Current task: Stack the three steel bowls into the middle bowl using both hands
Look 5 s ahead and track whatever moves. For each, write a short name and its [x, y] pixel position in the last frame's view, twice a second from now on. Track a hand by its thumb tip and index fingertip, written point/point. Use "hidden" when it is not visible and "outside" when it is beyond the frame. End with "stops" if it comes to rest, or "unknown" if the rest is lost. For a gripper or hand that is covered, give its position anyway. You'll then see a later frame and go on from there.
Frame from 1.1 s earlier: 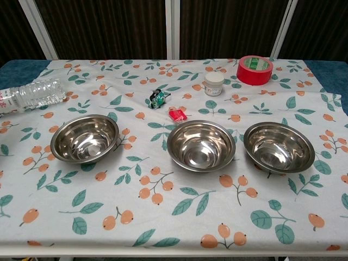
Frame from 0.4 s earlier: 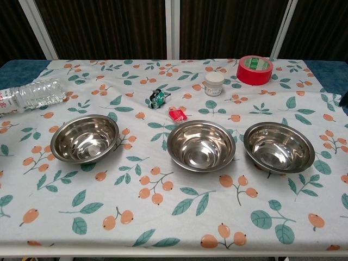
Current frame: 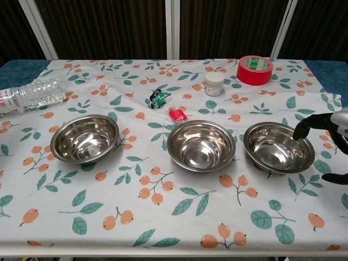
steel bowl: [279, 148] [279, 148] [279, 147] [279, 137] [262, 119] [217, 122] [202, 145] stops
right hand: [322, 177]/[295, 138] [301, 179]/[276, 148] [291, 172]/[277, 154] [289, 159]/[284, 150] [276, 134]/[269, 122] [239, 141]/[222, 119] [258, 162]/[208, 98] [296, 108]/[251, 27] outside outside outside
left hand: outside outside outside outside outside outside outside outside [30, 184]/[73, 143] [58, 180]/[88, 151] [66, 174]/[81, 157]

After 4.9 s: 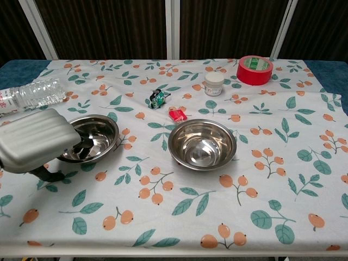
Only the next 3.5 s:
steel bowl: [85, 139] [85, 139] [89, 137] [110, 121] [176, 126] [197, 131] [201, 142] [202, 144]
left hand: [64, 176]/[82, 157] [75, 166]/[78, 158] [80, 164]/[81, 157] [100, 148]/[101, 141] [157, 151]/[164, 144] [173, 150]/[188, 138] [139, 140]/[169, 115] [94, 121]/[130, 89]

